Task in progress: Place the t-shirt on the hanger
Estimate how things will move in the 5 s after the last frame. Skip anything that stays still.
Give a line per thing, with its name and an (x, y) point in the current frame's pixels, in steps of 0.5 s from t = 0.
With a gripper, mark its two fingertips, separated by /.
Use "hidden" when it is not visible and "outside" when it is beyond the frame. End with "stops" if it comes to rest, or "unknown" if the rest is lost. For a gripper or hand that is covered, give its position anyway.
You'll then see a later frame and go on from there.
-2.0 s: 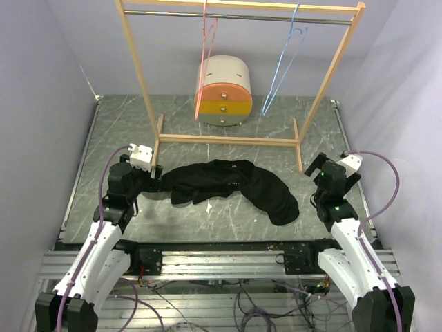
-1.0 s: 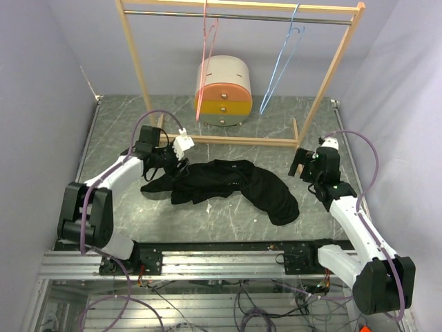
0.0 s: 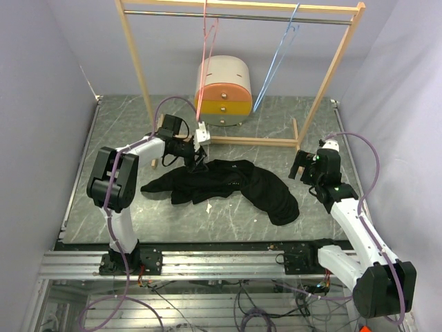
blue hanger: (278, 59) (284, 62) (280, 60) (280, 60) (279, 60) (278, 59) (278, 60) (282, 60) (293, 61) (300, 61) (304, 63)
robot's left gripper: (207, 157)/(209, 170) (214, 161)/(213, 172) (210, 174)/(210, 174) (208, 170)/(208, 170) (215, 176)/(215, 176) (217, 180)/(217, 180) stops
robot's right gripper: (292, 168)/(316, 175) (292, 168)/(316, 175) (294, 165)/(318, 171) (307, 122)/(334, 128) (311, 72)/(337, 79) (288, 49)/(310, 56) (256, 52)/(282, 56) (268, 66)/(289, 69) (285, 71)/(291, 72) (292, 75)/(293, 75) (299, 67)/(300, 67)

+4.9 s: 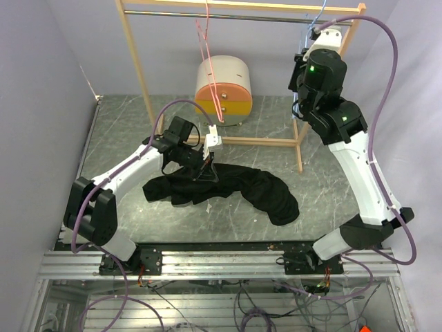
blue hanger: (305, 62) (296, 70) (290, 94) (277, 135) (271, 155) (270, 165) (270, 165) (269, 169) (269, 175) (262, 169) (256, 160)
robot's left gripper: (219, 180)/(219, 180) (218, 179)/(218, 179) (218, 171)/(218, 171) (209, 163)/(209, 163) (201, 163)/(201, 163) (201, 164)/(201, 164) (201, 164)/(201, 164) (201, 164)/(201, 164) (202, 165)/(202, 165) (203, 155)/(203, 155) (202, 155)/(202, 155)
robot's right gripper: (299, 67)/(300, 68) (294, 79)/(295, 79) (292, 101)/(293, 101) (282, 139)/(284, 138) (279, 161)/(280, 161) (280, 169)/(281, 168) (280, 169)/(281, 168) (279, 172)/(280, 171) (279, 179)/(280, 178) (271, 172)/(271, 170) (262, 164)/(262, 163)

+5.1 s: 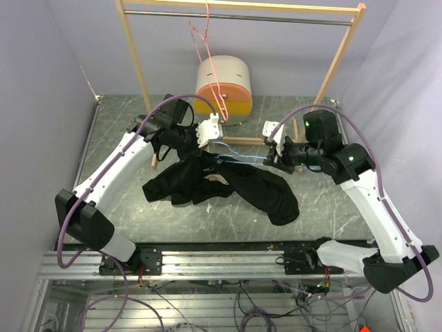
blue hanger: (256, 159) (247, 160) (236, 163) (234, 167) (233, 167) (232, 169) (233, 169) (228, 171) (220, 172) (216, 172) (217, 168)
robot's left gripper: (201, 155)/(201, 155) (201, 154)/(201, 154) (201, 156)/(201, 156) (204, 163)/(204, 163) (207, 161)/(207, 161) (213, 163)/(213, 163) (218, 163)/(218, 165) (219, 167)/(219, 167) (207, 166)/(207, 166) (204, 167)/(204, 167) (207, 159)/(207, 159)
robot's right gripper: (263, 162)/(263, 161) (254, 164)/(254, 163) (247, 167)/(247, 166) (245, 168)/(245, 167) (244, 168)/(244, 167) (243, 168)/(243, 167) (242, 166)/(242, 165) (242, 165)/(242, 163) (244, 164)/(247, 152) (269, 125)/(279, 121) (275, 158)/(284, 162)

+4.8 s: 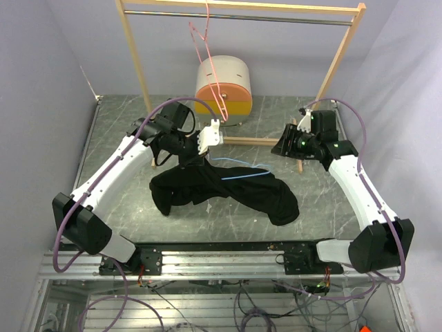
blue hanger: (216, 171) (218, 165) (219, 161) (219, 160) (219, 160) (219, 160) (218, 161) (218, 162) (218, 166) stops
robot's left gripper: (204, 164)/(204, 164) (209, 157)/(209, 157) (210, 157)/(210, 157) (211, 156)/(211, 156) (210, 158)/(210, 158) (210, 158)/(210, 158) (210, 157)/(210, 157) (209, 158)/(209, 158) (205, 162)/(205, 162) stops
robot's right gripper: (272, 150)/(281, 152) (254, 175)/(264, 178) (239, 187)/(250, 188) (237, 188)/(248, 189) (233, 188)/(243, 188) (235, 191)/(242, 191) (235, 196)/(243, 196) (250, 191)/(251, 191) (271, 180)/(272, 180) (277, 166)/(278, 167) (280, 155)/(281, 155)

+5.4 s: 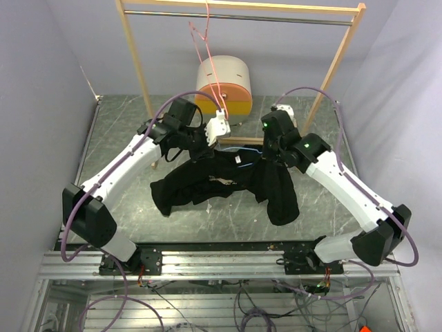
black t-shirt: (231, 178) (230, 180) (229, 183) (229, 185) (228, 188) (228, 189) (227, 190) (227, 190) (228, 189) stops
blue hanger: (222, 163) (224, 167) (223, 172) (222, 177) (221, 182) (222, 182) (222, 183) (222, 179) (224, 170) stops
robot's left gripper: (215, 156)/(215, 156) (219, 163)/(219, 163) (218, 166)/(218, 166) (216, 174)/(216, 174) (217, 177)/(217, 177) (218, 177)/(218, 177) (218, 178)/(218, 178) (218, 170)/(218, 170) (210, 167)/(210, 168) (206, 168)/(206, 169) (206, 167)/(206, 167)
robot's right gripper: (266, 151)/(267, 151) (245, 152)/(246, 152) (239, 158)/(241, 158) (238, 163)/(249, 160) (258, 179)/(265, 175) (255, 179)/(264, 172) (250, 180)/(254, 176) (252, 175)/(253, 174) (254, 171)/(255, 169) (258, 168)/(259, 167) (259, 168)/(260, 167)

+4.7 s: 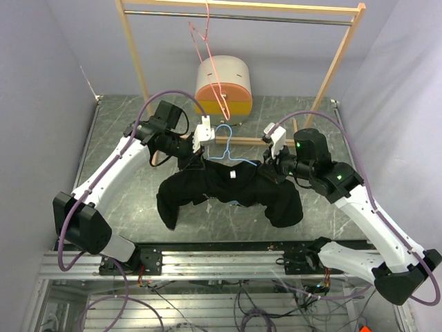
black t-shirt: (230, 188) (230, 188) (227, 188) (227, 188) (228, 185) (229, 183) (227, 183) (239, 177) (251, 172) (257, 172) (264, 180)
blue hanger: (226, 169) (226, 168) (225, 166) (227, 167) (229, 163) (231, 157) (226, 162) (241, 151) (255, 142) (266, 140) (274, 148)
robot's left gripper: (206, 168)/(206, 168) (205, 166)/(205, 166) (205, 164)/(205, 164) (208, 164)/(208, 164) (209, 160)/(209, 160) (211, 159)/(211, 159) (211, 156)/(211, 156) (212, 146)/(213, 153) (209, 140)/(211, 148) (200, 124)/(204, 133) (196, 120)/(199, 129)
robot's right gripper: (258, 168)/(259, 167) (258, 169)/(260, 167) (254, 155)/(264, 145) (235, 170)/(241, 160) (244, 160)/(249, 150) (233, 156)/(235, 151) (229, 158)/(229, 158) (241, 148)/(242, 147) (255, 136)/(256, 135) (272, 130)/(272, 129) (279, 142)/(280, 141)

